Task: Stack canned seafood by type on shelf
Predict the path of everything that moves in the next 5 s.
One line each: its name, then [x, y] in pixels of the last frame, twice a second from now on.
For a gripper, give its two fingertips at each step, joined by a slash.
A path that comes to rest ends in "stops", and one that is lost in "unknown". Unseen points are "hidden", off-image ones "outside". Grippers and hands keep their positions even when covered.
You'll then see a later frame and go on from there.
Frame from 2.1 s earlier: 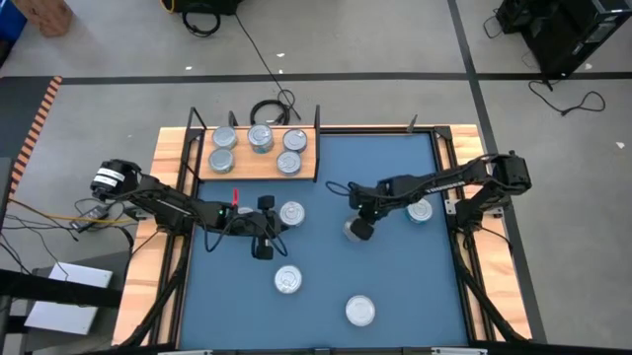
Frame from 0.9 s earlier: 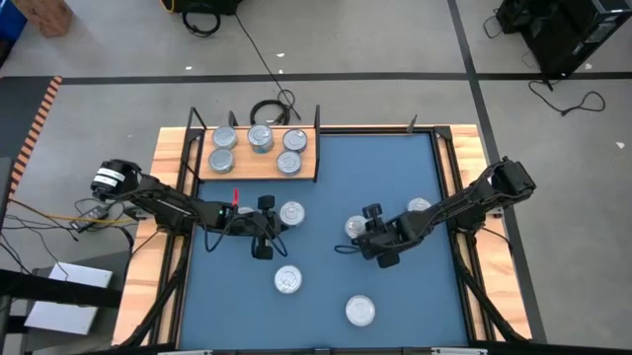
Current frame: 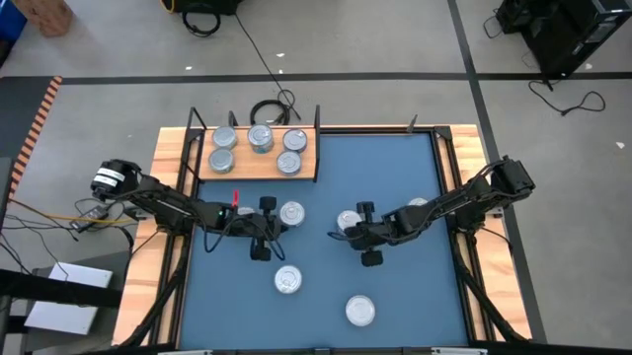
dark blue labelled can: [349, 223] [334, 228] [328, 230] [325, 232] [323, 236] [323, 238] [326, 239] [334, 240] stops
robot's left gripper: [288, 229]/[288, 230] [296, 224]/[295, 231] [303, 225]/[302, 238] [316, 223]/[314, 240] [316, 225]/[313, 241] [316, 228]/[313, 245] [319, 229]/[316, 245] [319, 228]/[317, 243] [312, 222]/[312, 228] [305, 232]/[305, 232] [306, 239]/[306, 240]
robot's right gripper: [352, 234]/[352, 234] [337, 235]/[337, 235] [330, 237]/[330, 237] [328, 240]/[328, 240] [326, 243]/[326, 242] [325, 243]/[325, 243] [324, 236]/[324, 236] [332, 239]/[333, 235] [337, 243]/[343, 228] stops

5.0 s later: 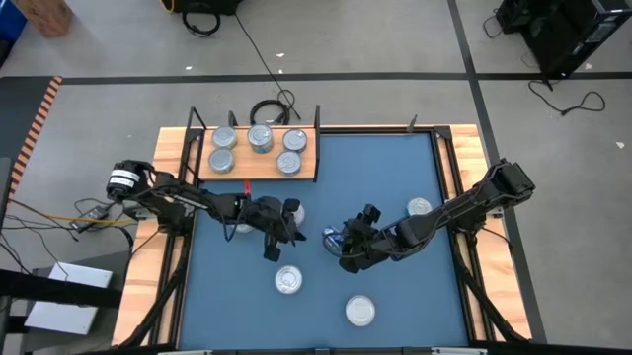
dark blue labelled can: [334, 239] [334, 238] [328, 236] [323, 234] [319, 232] [315, 230] [309, 218] [290, 157] [293, 137] stops
robot's left gripper: [306, 239]/[306, 240] [308, 232]/[307, 237] [312, 221]/[310, 234] [314, 221]/[312, 234] [314, 219]/[312, 239] [316, 222]/[314, 234] [307, 207]/[306, 217] [286, 149]/[288, 158] [285, 130]/[287, 138] [291, 131]/[291, 140] [290, 130]/[291, 142]
robot's right gripper: [336, 241]/[344, 224] [337, 243]/[346, 224] [333, 247]/[343, 230] [329, 240]/[332, 231] [323, 235]/[326, 226] [320, 236]/[322, 227] [318, 236]/[324, 219] [324, 232]/[325, 228] [333, 226]/[333, 225] stops

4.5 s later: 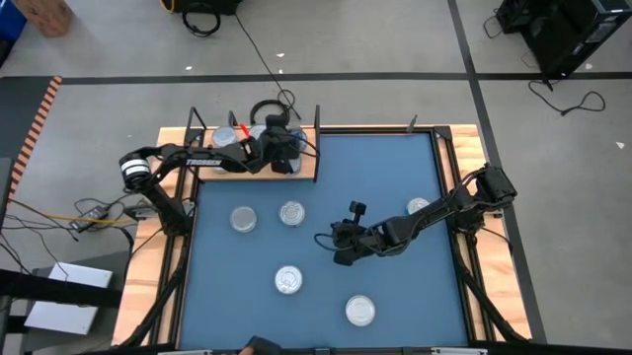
robot's left gripper: [291, 131]/[291, 140] [290, 130]/[291, 142] [293, 128]/[294, 141] [296, 130]/[297, 143] [295, 126]/[297, 136] [295, 157]/[295, 157] [294, 181]/[294, 181] [290, 188]/[290, 188] [297, 210]/[297, 210] [296, 216]/[296, 216] [294, 226]/[294, 226]
robot's right gripper: [332, 226]/[332, 226] [331, 227]/[331, 227] [330, 229]/[330, 228] [329, 230]/[330, 230] [329, 231]/[330, 231] [327, 224]/[327, 224] [323, 228]/[323, 228] [325, 239]/[325, 239] [347, 264]/[347, 263] [381, 260]/[383, 257] [410, 237]/[415, 230]

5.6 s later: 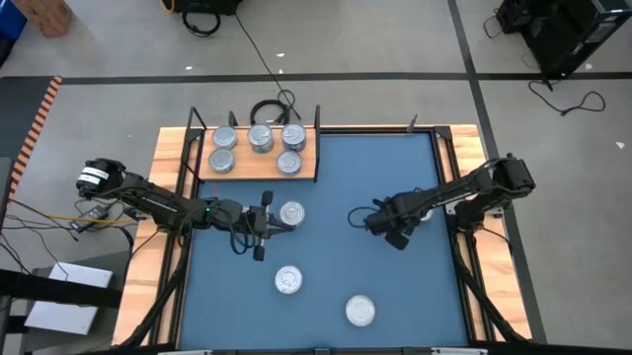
teal labelled can: [419, 210] [421, 209] hidden hidden [331, 238] [328, 242] [328, 239] stops
robot's left gripper: [294, 229]/[294, 230] [293, 230]/[293, 231] [293, 231]/[293, 231] [293, 230]/[293, 230] [292, 233]/[292, 233] [292, 237]/[292, 237] [292, 237]/[292, 237] [312, 231]/[310, 236] [329, 218]/[321, 231] [335, 222]/[325, 233] [336, 226]/[326, 237]
robot's right gripper: [408, 224]/[413, 217] [412, 222]/[415, 217] [401, 223]/[401, 222] [348, 237]/[348, 237] [329, 246]/[329, 246] [335, 243]/[335, 243] [336, 242]/[337, 240] [337, 244]/[338, 237] [337, 247]/[338, 238] stops

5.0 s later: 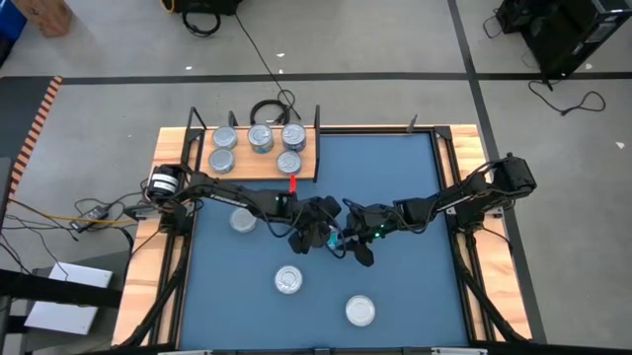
teal labelled can: [332, 238] [332, 238] [332, 237] [314, 222] [293, 203] [271, 184] [263, 169] [259, 160] [259, 161] [261, 170] [264, 179]
robot's left gripper: [336, 226]/[326, 237] [335, 226]/[325, 237] [330, 227]/[324, 233] [322, 220]/[317, 227] [303, 201]/[300, 209] [266, 180]/[266, 189] [252, 160]/[254, 168] [253, 153]/[256, 161] [253, 155]/[255, 163] [251, 162]/[254, 173] [250, 164]/[252, 173]
robot's right gripper: [337, 250]/[336, 239] [336, 248]/[335, 237] [336, 248]/[335, 238] [339, 248]/[337, 237] [344, 241]/[343, 230] stops

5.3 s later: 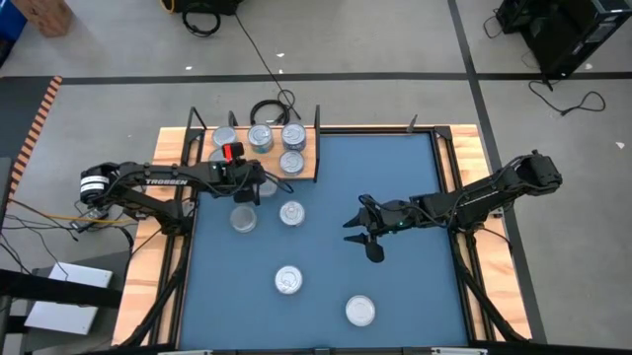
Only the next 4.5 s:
teal labelled can: [266, 185] [266, 191] [267, 197] [268, 197] [270, 199] [270, 193] hidden hidden hidden hidden
robot's left gripper: [246, 164]/[247, 166] [258, 195]/[258, 195] [266, 205]/[265, 213] [266, 205]/[265, 211] [266, 210]/[266, 210] [268, 206]/[268, 206] [262, 186]/[262, 186] [261, 176]/[261, 176] [261, 172]/[261, 172] [262, 171]/[262, 171]

